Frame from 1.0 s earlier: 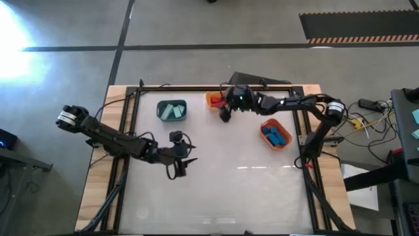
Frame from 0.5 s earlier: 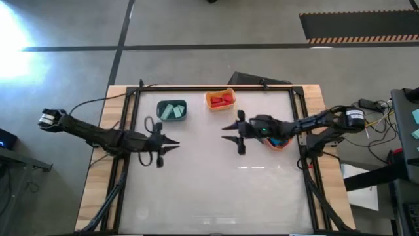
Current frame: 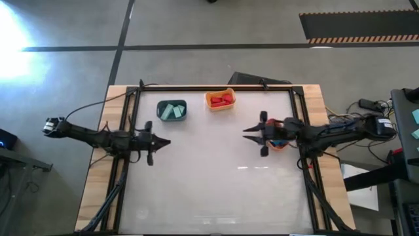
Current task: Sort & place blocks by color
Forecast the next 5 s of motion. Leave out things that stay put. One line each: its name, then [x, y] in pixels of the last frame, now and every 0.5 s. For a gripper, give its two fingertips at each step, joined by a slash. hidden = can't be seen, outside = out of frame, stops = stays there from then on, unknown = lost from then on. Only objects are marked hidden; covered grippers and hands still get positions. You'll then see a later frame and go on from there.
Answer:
robot's right gripper: [242, 136]/[242, 132] [258, 135]/[258, 133] [264, 133]/[264, 132] [263, 136]/[263, 135] stops

